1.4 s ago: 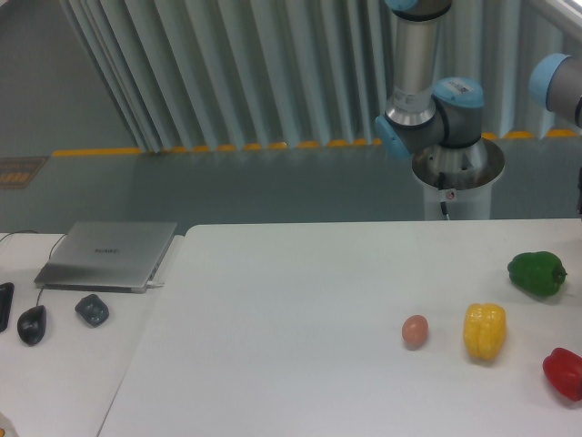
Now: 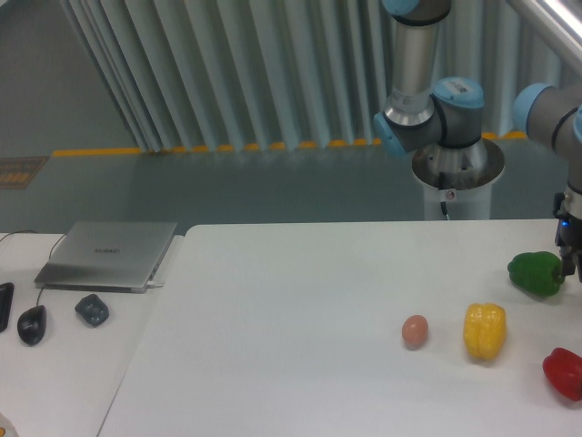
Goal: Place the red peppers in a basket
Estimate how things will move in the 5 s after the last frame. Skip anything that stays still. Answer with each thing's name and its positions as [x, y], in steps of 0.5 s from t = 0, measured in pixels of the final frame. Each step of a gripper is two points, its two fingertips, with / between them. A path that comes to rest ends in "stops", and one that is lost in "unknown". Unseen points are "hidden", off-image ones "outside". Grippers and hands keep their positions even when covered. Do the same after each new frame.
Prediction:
gripper: outside/[565, 276] outside/[574, 322] outside [580, 395]/outside [580, 398]/outside [572, 400]/[579, 355] [567, 390]/[567, 368] outside outside outside outside

